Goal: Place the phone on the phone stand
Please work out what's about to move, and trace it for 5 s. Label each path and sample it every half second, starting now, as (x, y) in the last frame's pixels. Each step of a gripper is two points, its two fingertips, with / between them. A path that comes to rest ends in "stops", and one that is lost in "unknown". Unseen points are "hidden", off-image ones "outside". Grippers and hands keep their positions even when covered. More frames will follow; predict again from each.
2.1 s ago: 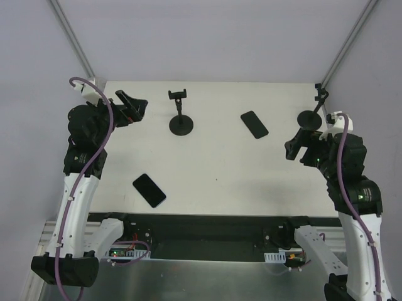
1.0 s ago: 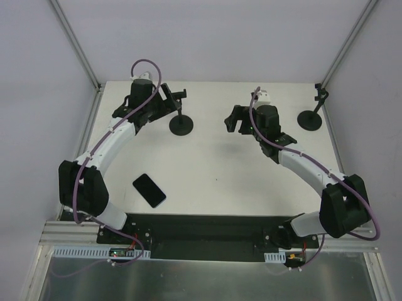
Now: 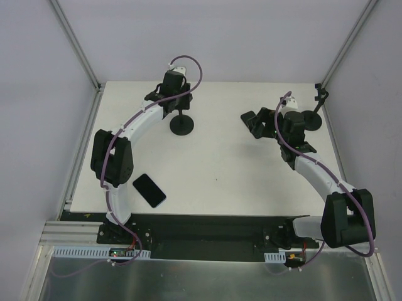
black phone stand with round base: (181, 114) (184, 117) (197, 148) (199, 151) stops
robot's left gripper: (177, 103)/(187, 104) (183, 102)/(187, 104) (199, 135)/(200, 139) (181, 131)/(195, 146) (166, 143)/(186, 146) (174, 146)/(191, 148) (189, 145)/(202, 150) (177, 142)/(195, 147) (181, 128)/(203, 140) (179, 115)/(198, 123) (176, 121)/(195, 129)
robot's right gripper: (248, 121)/(266, 123) (247, 122)/(264, 124) (235, 130)/(250, 125) (224, 138)/(237, 130) (212, 143)/(229, 134) (202, 151)/(218, 138) (239, 136)/(258, 132) (240, 135)/(259, 134) (250, 114)/(269, 113) (245, 121)/(263, 118) (244, 125)/(261, 120)

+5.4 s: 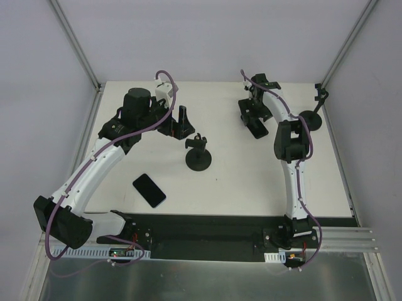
black smartphone: (254, 125) (254, 125) (254, 125) (251, 130) (245, 136) (239, 125) (233, 120) (225, 120) (214, 123) (201, 134) (200, 156)
robot's left gripper: (177, 121)/(195, 129) (177, 121)/(195, 129) (177, 121)/(195, 130) (177, 121)/(195, 129) (178, 122)/(196, 128) (197, 110)/(213, 109) (221, 113)/(233, 114) (225, 114)/(228, 114) (218, 112)/(219, 112) (203, 130)/(203, 131) (203, 149)/(203, 150)
robot's right gripper: (247, 125)/(264, 121) (247, 127)/(264, 123) (249, 127)/(262, 124) (246, 130)/(259, 127) (239, 136)/(252, 135) (234, 128)/(247, 125) (226, 124)/(238, 118) (219, 124)/(231, 117) (220, 121)/(234, 111) (211, 137)/(222, 123) (198, 165)/(198, 164)

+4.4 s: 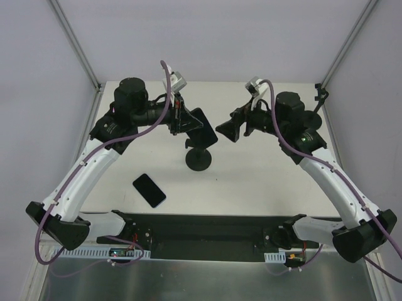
black phone stand with round base: (199, 152) (199, 152) (199, 152) (199, 152) (199, 152) (199, 152) (199, 152) (199, 152) (196, 152) (189, 157) (189, 158)
black smartphone: (202, 128) (200, 155) (203, 156) (202, 154) (172, 129) (164, 127) (167, 129) (171, 132) (185, 140) (197, 155) (200, 155)
robot's left gripper: (203, 122)/(204, 123) (203, 149)/(203, 150) (207, 146)/(206, 149) (206, 144)/(205, 145) (171, 118)/(172, 119) (163, 116)/(164, 117) (165, 118)/(166, 118) (172, 121)/(173, 122) (188, 130)/(189, 131) (201, 149)/(201, 150) (213, 152)/(213, 153)
robot's right gripper: (216, 128)/(230, 115) (199, 167)/(201, 161) (199, 164)/(199, 163) (196, 163)/(199, 154) (210, 148)/(230, 144) (200, 144)/(212, 142) (202, 147)/(209, 145) (204, 146)/(207, 145) (206, 142)/(207, 142) (199, 141)/(199, 141) (198, 142)/(198, 141)

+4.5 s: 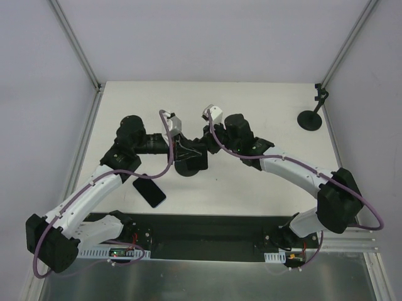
black phone stand with round base: (189, 157) (189, 158) (190, 159) (190, 159) (189, 157) (188, 148) (187, 142) (188, 146) (190, 148) stops
black smartphone: (197, 156) (200, 155) (203, 154) (205, 152) (200, 147) (195, 137) (190, 133) (188, 137) (190, 139) (191, 140) hidden
robot's left gripper: (202, 151)/(202, 152) (213, 152)/(213, 153) (212, 147)/(212, 148) (212, 144)/(212, 145) (209, 138)/(209, 139) (202, 136)/(203, 137) (190, 123)/(191, 124) (194, 132)/(195, 133) (193, 114)/(200, 128) (153, 95)/(173, 104) (144, 99)/(166, 106)
robot's right gripper: (198, 142)/(199, 141) (198, 142)/(198, 142) (200, 140)/(200, 140) (200, 141)/(200, 141) (202, 140)/(202, 140) (210, 143)/(211, 143) (195, 158)/(217, 148) (211, 156)/(227, 143) (208, 157)/(225, 146) (184, 141)/(206, 133) (177, 134)/(201, 129)

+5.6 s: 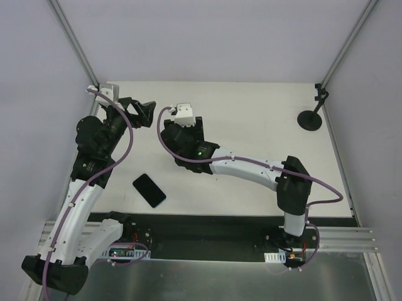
black phone stand with round base: (187, 148) (179, 124) (177, 114) (183, 116) stops
black phone stand with round base: (313, 108) (313, 108) (313, 108) (313, 108) (313, 108) (313, 108) (313, 108) (310, 108) (249, 134) (223, 160) (216, 160)
robot's left gripper: (131, 97)/(154, 101) (128, 97)/(150, 99) (129, 98)/(149, 99) (130, 97)/(150, 99) (138, 98)/(155, 101) stops
robot's right gripper: (178, 127)/(196, 126) (173, 104)/(190, 103) (172, 95)/(189, 95) (184, 97)/(208, 93) (279, 92)/(302, 94) (311, 93)/(328, 106) (315, 95)/(323, 104) (312, 92)/(316, 96) (254, 121)/(258, 121) (224, 154)/(225, 150) (219, 154)/(220, 151)

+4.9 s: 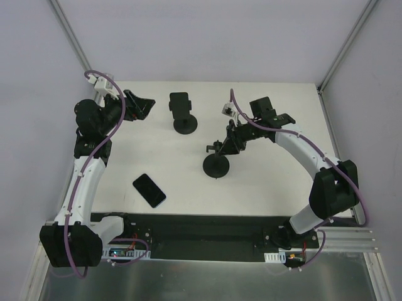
black smartphone with blue edge: (150, 191) (150, 191) (150, 191) (150, 191) (150, 191) (150, 191) (150, 191) (149, 191) (148, 192) (160, 183) (169, 177)
robot's left gripper: (138, 98)/(154, 99) (139, 100)/(155, 101) (128, 125)/(148, 120) (136, 177)/(155, 165) (137, 198)/(152, 180) (140, 202)/(153, 183) (141, 200)/(154, 182) (142, 198)/(152, 184) (143, 196)/(152, 185) (157, 181)/(167, 171) (165, 180)/(174, 171)
robot's right gripper: (219, 154)/(220, 150) (220, 156)/(221, 152) (224, 163)/(236, 153) (225, 177)/(232, 177) (215, 175)/(218, 177) (232, 162)/(236, 164) (228, 163)/(232, 164) (226, 165)/(230, 166) (217, 177)/(230, 175) (191, 195)/(204, 186) (173, 189)/(183, 183)

